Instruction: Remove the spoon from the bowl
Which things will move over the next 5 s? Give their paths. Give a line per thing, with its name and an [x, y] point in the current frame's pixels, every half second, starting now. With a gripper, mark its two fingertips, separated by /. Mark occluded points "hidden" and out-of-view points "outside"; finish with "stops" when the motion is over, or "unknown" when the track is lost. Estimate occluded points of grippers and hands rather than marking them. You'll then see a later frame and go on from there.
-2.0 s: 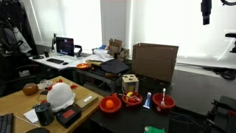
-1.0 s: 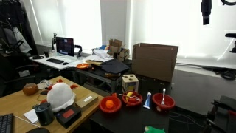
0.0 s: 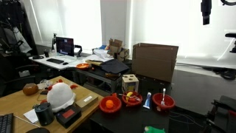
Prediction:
gripper: [205, 21]/[205, 24] [205, 21]/[205, 24] [204, 22]/[205, 25] [194, 31]/[192, 34] [182, 48]/[176, 52] [176, 65]/[168, 68] [174, 77]/[163, 81] [174, 83]/[162, 84] [175, 81]/[163, 82] [174, 79]/[163, 80] [164, 80]/[154, 81]

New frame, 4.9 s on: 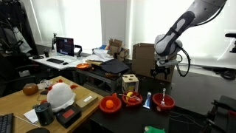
gripper: [165, 79]/[155, 80] [163, 85]/[153, 86] [166, 91]/[156, 91] [171, 92]/[160, 92] [171, 91]/[161, 90] [171, 91]/[160, 91] [170, 94]/[160, 94] [165, 88]/[156, 87] [166, 89]/[156, 88] [172, 90]/[162, 90] [175, 90]/[164, 89]

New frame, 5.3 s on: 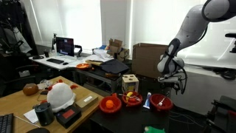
gripper: [176, 94]/[165, 93] [181, 95]/[169, 94] [178, 94]/[166, 93] [179, 96]/[168, 94] [180, 97]/[170, 95] [179, 100]/[169, 97] [179, 99]/[170, 96] [178, 93]/[168, 91] [175, 93]/[166, 90] stops

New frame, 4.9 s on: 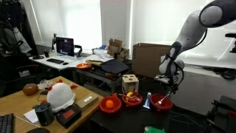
silver fork: [164, 99] [164, 99] [164, 99] [163, 98] [163, 95] [163, 91] [157, 86] [142, 88] [135, 93] [137, 105] [137, 115]
gripper: [175, 93]/[166, 90] [173, 94]/[164, 90] [172, 94]/[163, 91] [170, 96]/[165, 94] [167, 95]/[167, 94] [168, 87]/[167, 87] [158, 80]/[157, 80] [141, 80]/[140, 80] [132, 85]/[131, 85] [129, 96]/[128, 96] [129, 105]/[128, 105]

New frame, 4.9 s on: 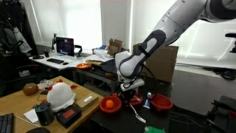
silver fork: [137, 114] [137, 118] [137, 123] [136, 125] [134, 125] [131, 125] stops
gripper: [129, 104]/[128, 105] [128, 111]/[128, 111] [128, 115]/[128, 116] [128, 117]/[128, 118] [129, 117]/[128, 117] [132, 114]/[126, 117] [134, 102]/[124, 106] [137, 88]/[128, 89] [146, 74]/[138, 76] [149, 61]/[142, 64] [151, 49]/[144, 51]

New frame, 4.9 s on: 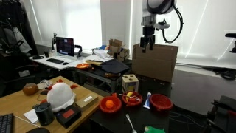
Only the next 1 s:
gripper: [150, 50]/[144, 52] [151, 42]/[144, 44] [153, 38]/[146, 39]

